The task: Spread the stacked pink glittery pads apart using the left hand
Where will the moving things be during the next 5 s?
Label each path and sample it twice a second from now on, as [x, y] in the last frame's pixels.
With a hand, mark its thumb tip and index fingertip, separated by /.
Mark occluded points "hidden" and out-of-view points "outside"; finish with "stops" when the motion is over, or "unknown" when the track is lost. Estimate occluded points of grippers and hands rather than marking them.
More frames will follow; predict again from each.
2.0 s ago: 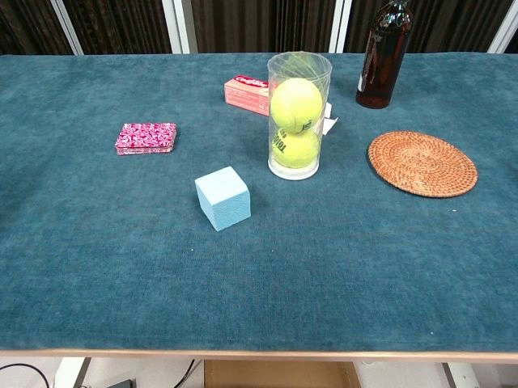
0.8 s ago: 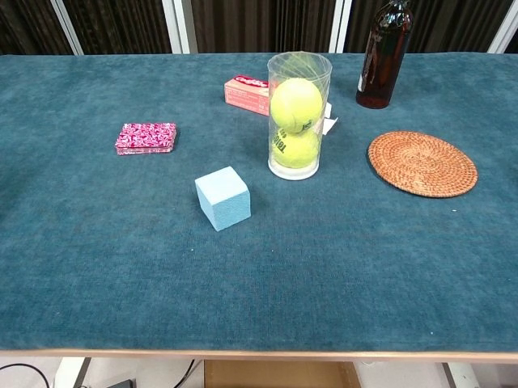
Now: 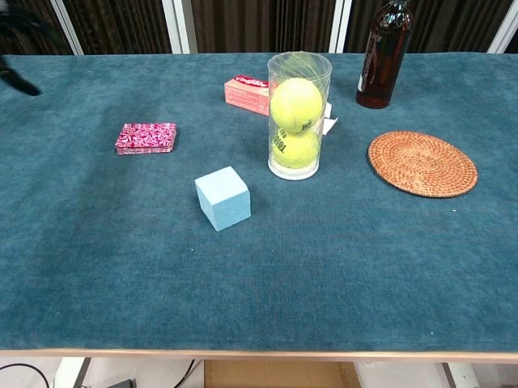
pink glittery pad: [146, 136] [146, 136] [146, 136] [146, 136] [146, 136] [146, 136] [146, 136] [146, 135] [146, 133] [145, 132] [143, 115]
left robot hand: [38, 93]/[63, 45] [114, 129]/[136, 97] [125, 141]/[144, 108] [138, 148]/[156, 116] [142, 152]/[159, 122] [143, 154]/[158, 123] [142, 150]/[155, 124] [142, 151]/[154, 123] [141, 148]/[153, 121] [140, 146]/[153, 120] [139, 129]/[152, 102]

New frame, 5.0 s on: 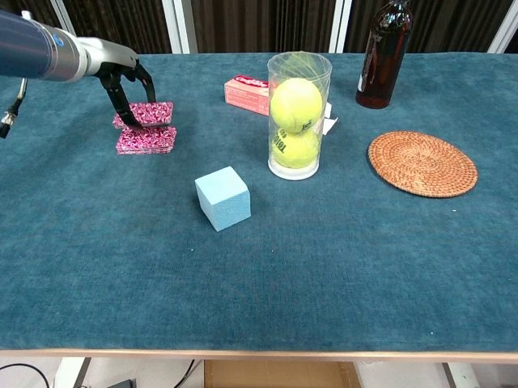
pink glittery pad: [143, 115] [149, 92] [159, 103] [162, 111] [163, 116] stops
left robot hand: [139, 129]/[152, 102] [146, 105]/[156, 80] [155, 114]/[167, 92] [158, 122]/[171, 99] [157, 122]/[172, 100] [151, 124]/[170, 101] [124, 137]/[147, 109] [131, 148]/[151, 121] [135, 151]/[153, 125] stops

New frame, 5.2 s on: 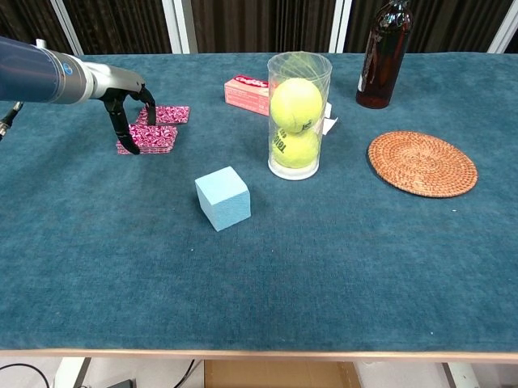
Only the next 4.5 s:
pink glittery pad: [147, 137] [147, 135] [148, 134] [146, 130] [146, 127] [138, 134] [122, 153] [121, 169] [125, 174] [125, 177]
left robot hand: [138, 153]/[151, 124] [138, 150]/[151, 122] [138, 149]/[152, 122] [136, 144]/[151, 117] [136, 142]/[151, 114] [127, 150]/[145, 120] [107, 170]/[128, 137] [103, 186]/[126, 153] [106, 190]/[129, 158] [104, 192]/[129, 162]

